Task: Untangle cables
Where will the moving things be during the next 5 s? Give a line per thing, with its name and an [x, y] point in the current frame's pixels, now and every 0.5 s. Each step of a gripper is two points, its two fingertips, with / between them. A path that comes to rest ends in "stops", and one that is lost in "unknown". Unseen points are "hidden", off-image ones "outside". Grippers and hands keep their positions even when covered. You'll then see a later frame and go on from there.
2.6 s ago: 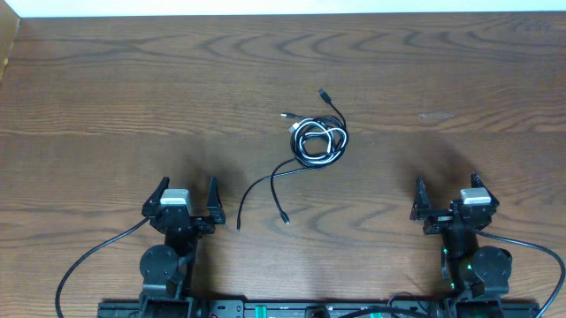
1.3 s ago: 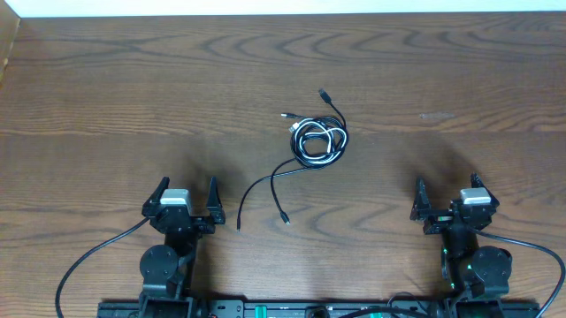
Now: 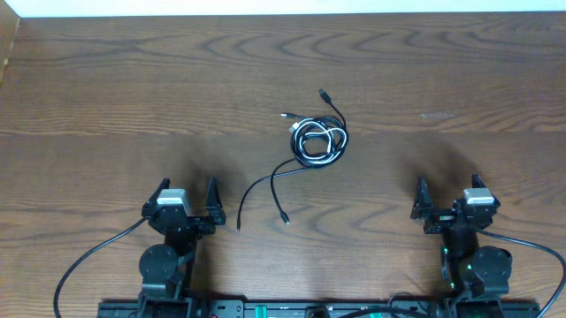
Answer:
white cable: [318, 141] [318, 141] [318, 141] [318, 141] [318, 141] [318, 141] [319, 141] [345, 163] [353, 152] [355, 154] [357, 156]
black USB cable: [313, 148] [313, 148] [313, 148] [313, 148] [313, 148] [313, 148] [314, 149] [333, 166] [343, 155] [345, 158] [347, 160]
thin black cable: [301, 158] [301, 158] [301, 158] [301, 158] [301, 158] [301, 158] [301, 158] [319, 173] [331, 166] [332, 169] [334, 170]
robot's left gripper: [169, 180]/[213, 180] [170, 187]/[212, 184] [173, 182]/[217, 178] [174, 182]/[220, 178] [230, 121]/[273, 128] [270, 117]/[307, 125] [288, 137]/[313, 144] [324, 155]/[325, 155] [343, 138]/[344, 138] [353, 140]/[355, 140] [354, 140]/[355, 141]
robot's right gripper: [421, 178]/[471, 176] [425, 175]/[475, 176] [425, 161]/[475, 166] [416, 144]/[465, 145] [414, 143]/[462, 143] [414, 144]/[462, 144] [414, 144]/[462, 144] [404, 146]/[449, 146] [375, 145]/[406, 144] [379, 143]/[388, 143] [369, 142]/[376, 141]

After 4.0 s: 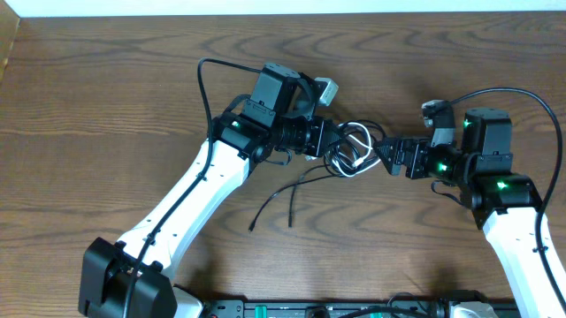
white cable: [353, 152] [355, 154] [357, 156] [359, 155] [356, 156] [343, 156] [341, 152] [311, 162] [334, 153] [358, 144] [354, 151]
black USB cable: [343, 155] [345, 158] [347, 160] [348, 159] [344, 160] [321, 164] [310, 163] [292, 158] [319, 150] [346, 141] [337, 149]
thin black cable: [331, 166] [332, 169] [334, 170] [334, 170] [330, 171] [306, 179] [293, 178] [275, 178] [300, 171] [325, 164] [322, 172]
robot's left gripper: [343, 138]/[344, 138] [353, 140]/[355, 140] [354, 140]/[355, 141] [354, 141]/[355, 141] [353, 140]/[354, 141] [341, 145]/[343, 145] [299, 148]/[301, 148] [322, 141]/[324, 141] [361, 124]/[362, 124] [362, 126]/[364, 126] [358, 130]/[359, 130]
robot's right gripper: [375, 145]/[406, 144] [379, 143]/[388, 143] [369, 142]/[376, 141] [416, 143]/[426, 146] [366, 140]/[387, 132] [378, 136]/[378, 136] [459, 128]/[459, 128] [459, 124]/[476, 132] [372, 149]/[388, 147] [365, 151]/[372, 150] [359, 153]/[359, 153]

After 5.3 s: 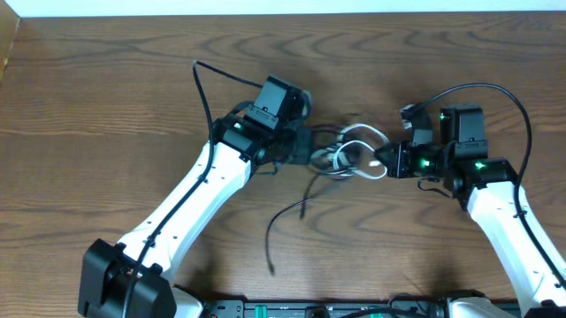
white cable: [351, 155] [289, 161] [314, 158] [338, 156] [358, 154] [359, 156] [359, 158] [364, 155] [370, 150] stops
black USB cable: [329, 156] [272, 170] [298, 160] [324, 151] [345, 144] [347, 144] [348, 145] [350, 146] stops
thin black cable: [318, 182] [264, 200] [287, 189] [310, 179] [328, 171] [329, 173] [330, 175] [332, 174] [335, 172] stops
robot's left gripper: [305, 147]/[307, 147] [280, 145]/[282, 145] [351, 137]/[352, 138] [359, 135]/[360, 136] [359, 140]/[360, 141] [292, 159]/[298, 160] [304, 162]/[326, 168] [304, 163]/[327, 169] [311, 163]/[333, 172] [285, 152]/[308, 159] [284, 151]/[306, 159]
robot's right gripper: [376, 153]/[376, 153] [395, 144]/[402, 146] [361, 157]/[373, 157] [360, 151]/[373, 151] [370, 138]/[370, 138] [392, 153]/[392, 153] [377, 138]/[382, 139] [375, 155]/[389, 158] [384, 152]/[396, 151] [381, 147]/[392, 142] [383, 141]/[393, 139]

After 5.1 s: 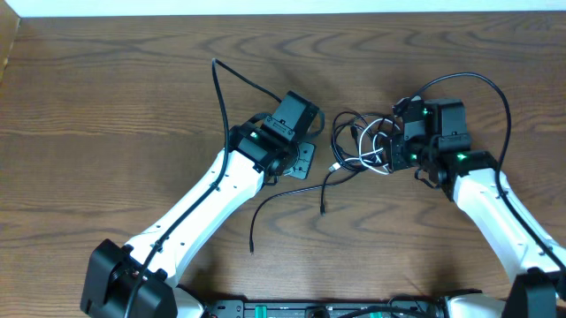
white cable: [371, 149] [367, 146] [361, 156] [389, 184] [389, 183] [376, 174] [365, 167] [367, 170] [367, 170] [366, 170] [363, 169]
black USB cable: [352, 148] [347, 145] [342, 152] [358, 167] [358, 168] [344, 163] [332, 158] [333, 158] [333, 158] [333, 158] [328, 153]
thin black cable: [336, 171] [332, 170] [325, 175] [353, 186] [354, 186] [340, 182] [330, 177] [333, 178] [333, 178] [333, 178] [326, 177]
robot's left gripper: [283, 152]/[306, 160] [298, 152]/[321, 160] [324, 157]/[345, 164] [323, 159]/[344, 166] [316, 163]/[338, 170] [269, 159]/[292, 166] [268, 157]/[291, 164] [277, 160]/[300, 166] stops
robot's right gripper: [385, 142]/[390, 141] [381, 133]/[381, 133] [369, 147]/[370, 147] [384, 155]/[406, 159] [433, 175]/[463, 187] [415, 169]/[419, 170] [390, 156]/[393, 157] [405, 161]/[419, 165] [392, 154]/[405, 155] [383, 156]/[395, 155] [388, 158]/[389, 158]

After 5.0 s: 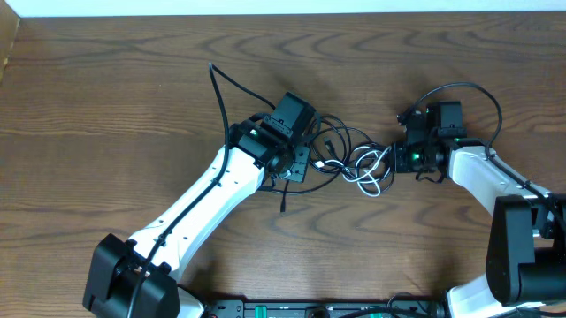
white cable: [363, 169] [357, 171] [352, 172] [352, 173] [353, 172] [358, 169] [364, 170] [362, 175] [360, 177] [359, 178] [362, 174]
black USB cable: [328, 153] [325, 151] [323, 150] [325, 147] [327, 145] [337, 138] [348, 138] [349, 140] [348, 142] [348, 143] [318, 125]
thin black cable: [326, 177] [320, 178] [315, 178] [312, 178] [314, 176] [320, 168] stops
robot's left gripper: [278, 161]/[301, 167] [278, 161]/[301, 167] [278, 161]/[301, 167] [290, 169]/[313, 174] [330, 189]/[353, 206] [354, 175]/[374, 198] [310, 151]/[340, 154] [323, 155]/[351, 152] [317, 132]/[344, 135] [319, 132]/[335, 136] [290, 106]/[292, 107]
robot's right gripper: [388, 158]/[389, 158] [381, 163]/[385, 163] [377, 170]/[380, 170] [378, 170]/[378, 170] [378, 170]/[378, 170] [393, 174]/[393, 174] [394, 180]/[394, 180] [387, 183]/[387, 183] [387, 185]/[387, 185] [386, 186]/[386, 186] [390, 189]/[390, 189]

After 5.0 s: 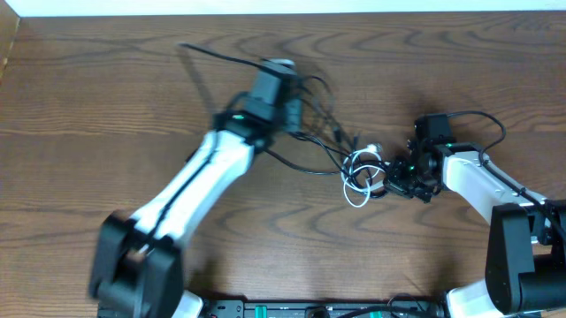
white cable: [362, 174] [399, 148] [385, 163] [338, 207] [339, 210] [339, 210] [347, 159] [356, 108] [357, 82] [346, 91] [342, 95]
black USB cable: [318, 125] [265, 110] [237, 110] [225, 120] [259, 128] [257, 122] [267, 106] [277, 89] [286, 81] [293, 86] [274, 88]
thin black cable: [322, 168] [360, 141] [348, 160] [302, 209] [306, 219] [306, 219] [318, 181] [330, 144] [338, 123] [338, 128] [338, 130]
robot's left gripper: [290, 106]/[292, 107] [177, 89]/[179, 88] [113, 109]/[114, 108] [154, 106]/[156, 106] [193, 111]/[195, 111] [190, 100]/[192, 100] [189, 88]/[191, 88] [173, 110]/[214, 100] [211, 125]/[248, 118] [215, 126]/[252, 120] [206, 128]/[244, 121]
robot's right gripper: [390, 189]/[390, 189] [438, 171]/[438, 171] [538, 111]/[538, 111] [445, 106]/[453, 109] [353, 153]/[367, 154] [352, 156]/[366, 153] [349, 166]/[353, 166] [363, 103]/[363, 103] [399, 7]/[399, 7] outside [291, 7]/[292, 7]

